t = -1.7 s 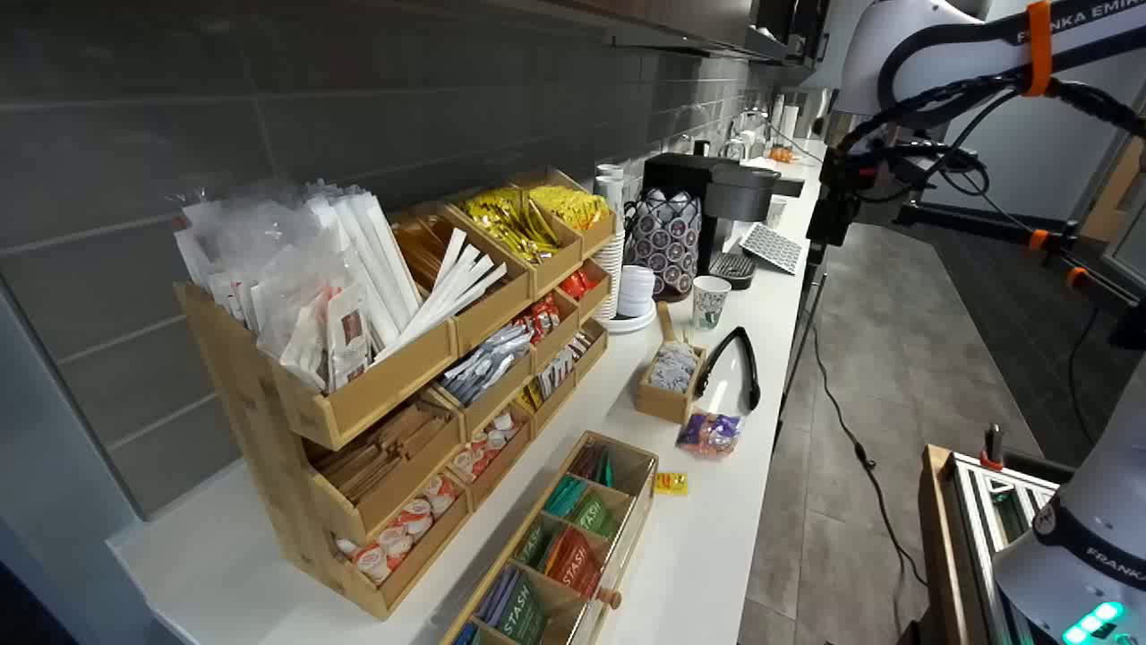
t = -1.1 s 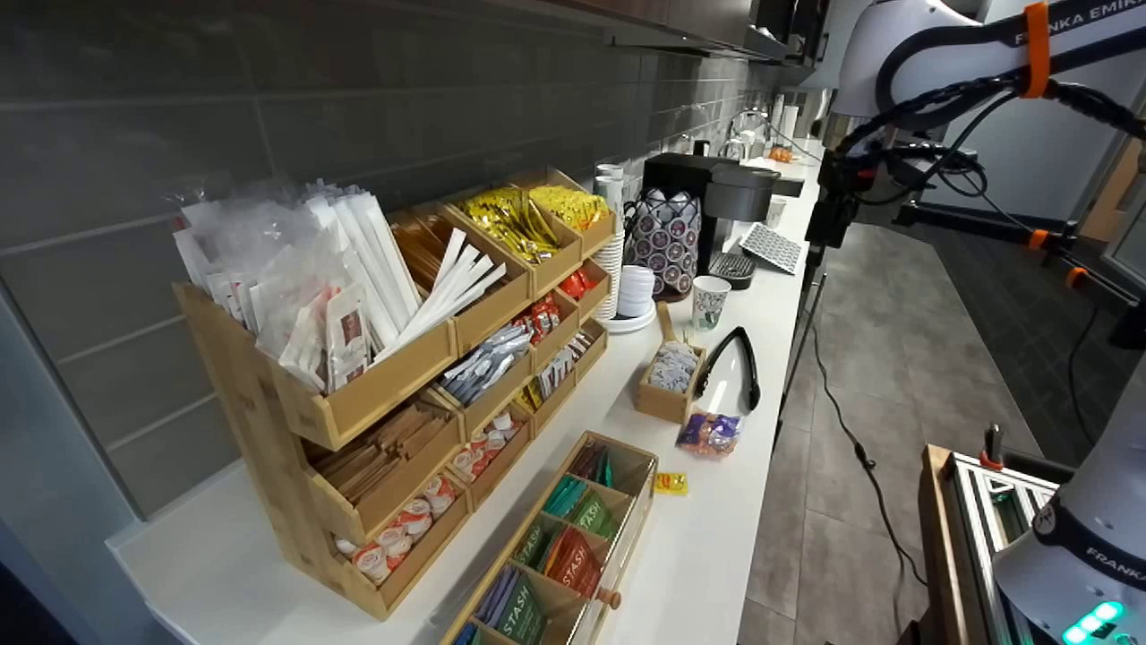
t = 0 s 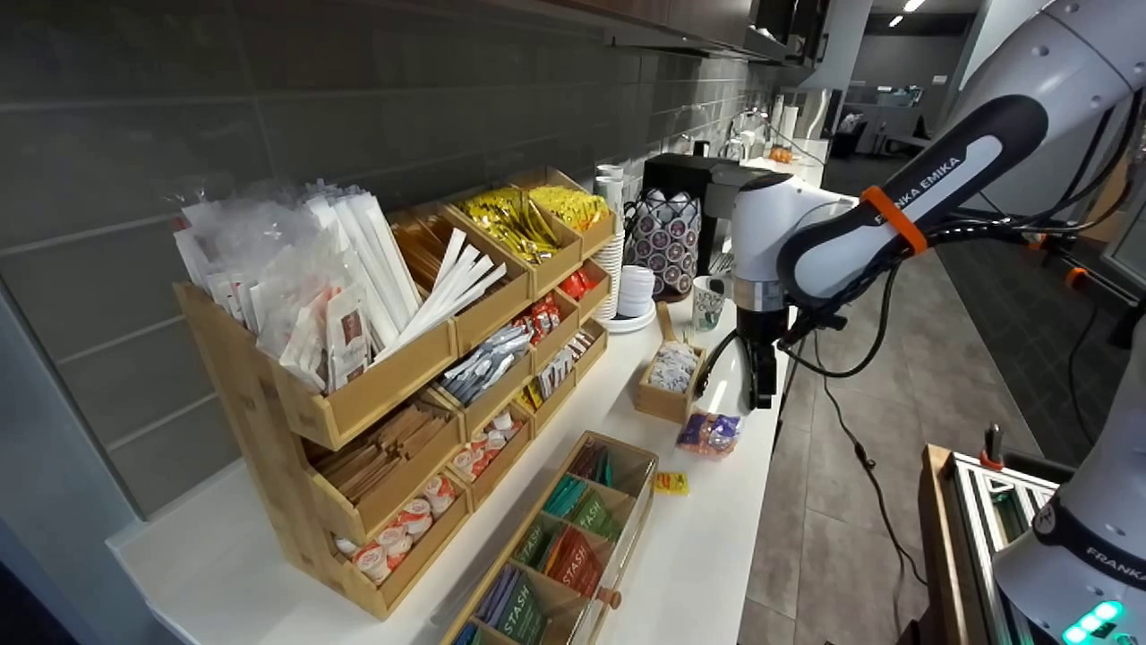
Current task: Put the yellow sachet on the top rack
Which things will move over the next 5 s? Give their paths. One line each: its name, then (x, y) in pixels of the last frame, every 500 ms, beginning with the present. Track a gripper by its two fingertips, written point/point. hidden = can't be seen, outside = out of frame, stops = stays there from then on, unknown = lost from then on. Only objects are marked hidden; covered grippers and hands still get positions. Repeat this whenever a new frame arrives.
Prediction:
gripper: (758, 373)/(764, 404) (723, 407)/(736, 445) (700, 421)/(716, 461) (697, 423)/(713, 462) (681, 430)/(699, 466) (671, 437)/(693, 475) (666, 437)/(689, 477) (664, 443)/(687, 483) (668, 460)/(681, 482) (668, 462)/(682, 486) (666, 473)/(668, 477)

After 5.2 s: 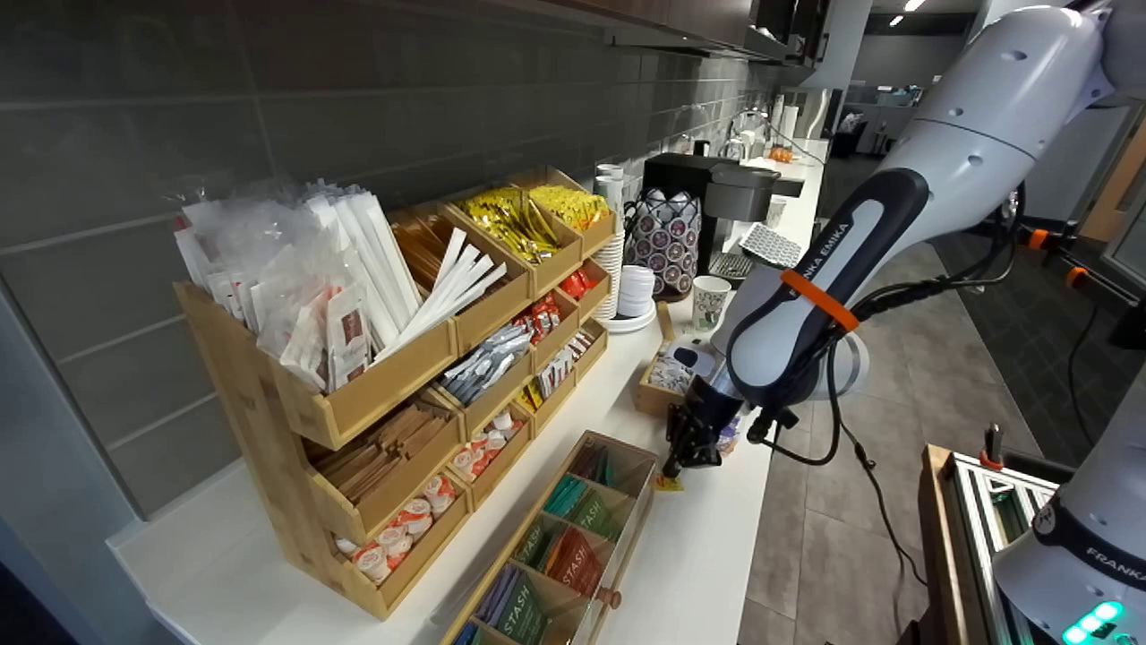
yellow sachet: (666, 480) (668, 478) (668, 477) (668, 477) (668, 477) (664, 476) (660, 475) (647, 452) (640, 396) (635, 325) (627, 278)
gripper: (668, 474)/(668, 474) (669, 464)/(669, 465) (660, 436)/(662, 439) (668, 438)/(682, 465) (667, 446)/(690, 487) (662, 461)/(678, 492) (663, 476)/(666, 482) (659, 460)/(659, 461) (647, 410)/(647, 411) (645, 336)/(645, 336) (645, 297)/(645, 298)

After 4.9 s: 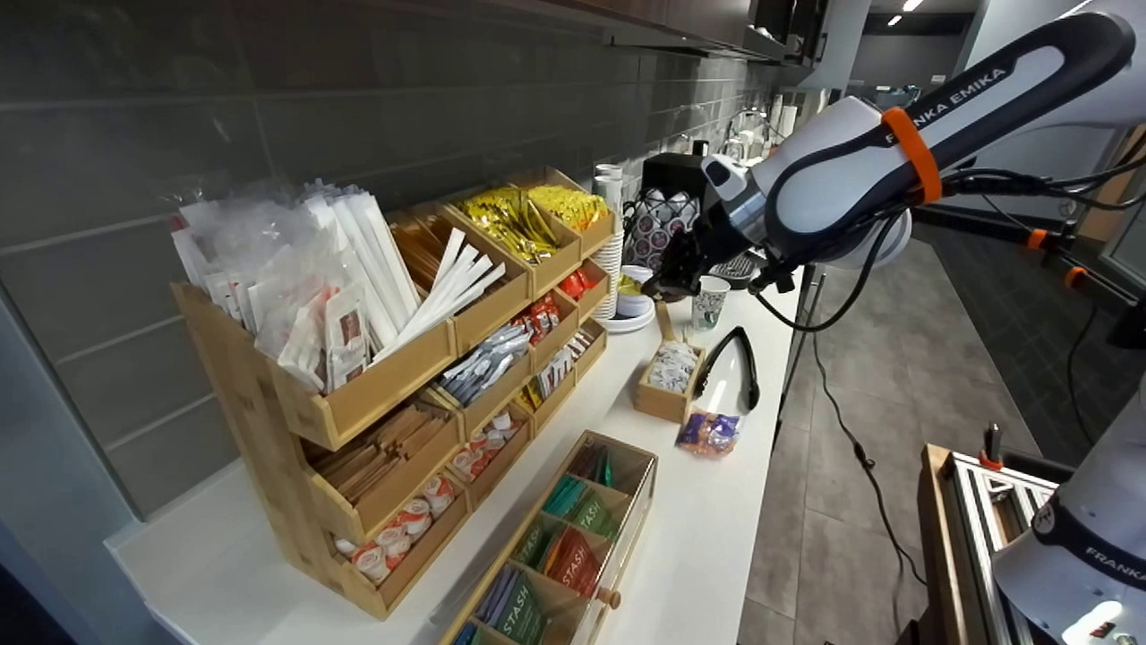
yellow sachet: (630, 287) (620, 256) (609, 228) (596, 221) (583, 214) (569, 207) stops
gripper: (646, 292)/(646, 292) (642, 291)/(642, 292) (622, 231)/(622, 231) (620, 195)/(620, 195) (612, 193)/(612, 193) (576, 210)/(576, 210) (563, 205)/(563, 206) (575, 203)/(575, 204) (568, 207)/(568, 208) (571, 205)/(569, 211) (580, 190)/(571, 214)

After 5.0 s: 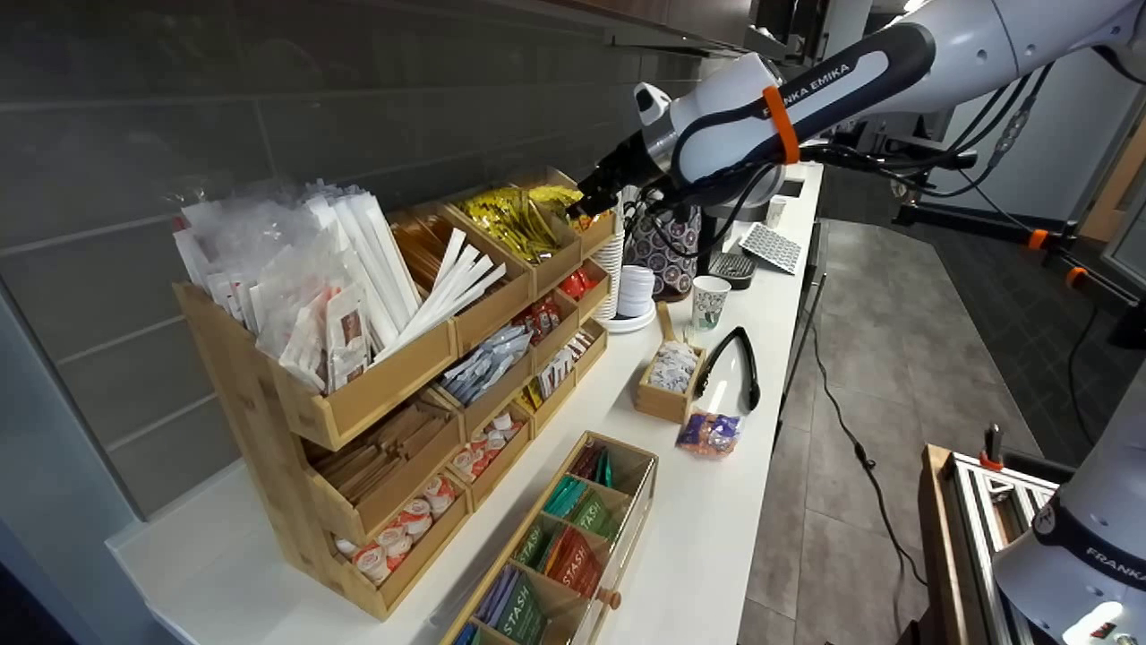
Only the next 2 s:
gripper: (580, 190)/(571, 214) (590, 183)/(577, 213) (633, 187)/(617, 212) (657, 198)/(641, 220) (690, 215)/(671, 233)

